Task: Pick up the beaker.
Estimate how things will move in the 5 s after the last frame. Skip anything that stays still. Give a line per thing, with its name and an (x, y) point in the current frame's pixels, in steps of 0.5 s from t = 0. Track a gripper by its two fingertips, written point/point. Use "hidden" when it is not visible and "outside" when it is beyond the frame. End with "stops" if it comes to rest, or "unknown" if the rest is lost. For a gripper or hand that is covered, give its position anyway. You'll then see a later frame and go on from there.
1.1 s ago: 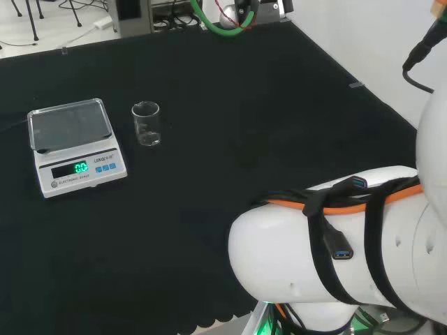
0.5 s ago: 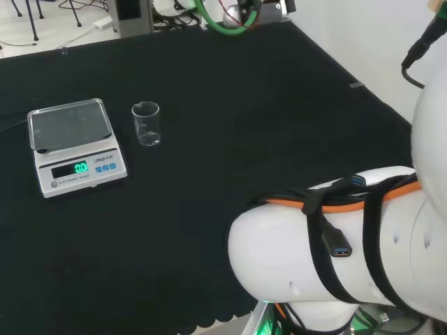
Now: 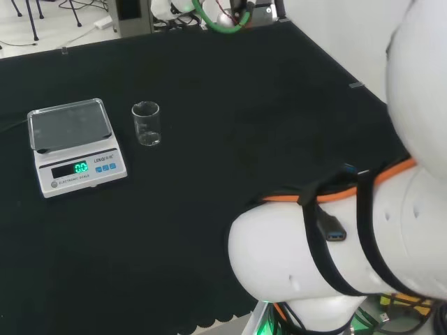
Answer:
robot gripper: (159, 12)/(210, 17) (154, 26)/(207, 26) (154, 24)/(203, 24) (156, 38)/(200, 35) (141, 60)/(184, 53) (131, 80)/(172, 70) (129, 92)/(167, 81) (130, 103)/(165, 89) (131, 118)/(164, 102) (129, 128)/(161, 112) (135, 133)/(161, 120)

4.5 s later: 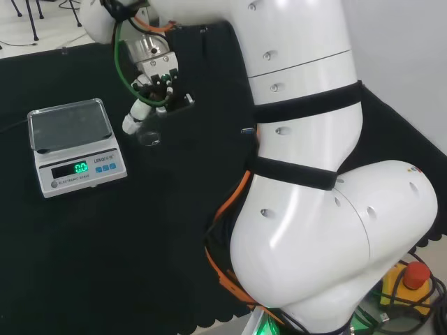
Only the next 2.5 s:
clear glass beaker: (147, 124) (148, 126) (149, 128) (147, 129) (142, 119) (136, 96)
robot gripper: (129, 128)/(161, 112) (135, 133)/(161, 120) (141, 138)/(161, 128) (137, 142)/(153, 136) (131, 131)/(149, 126) (124, 108)/(143, 105)

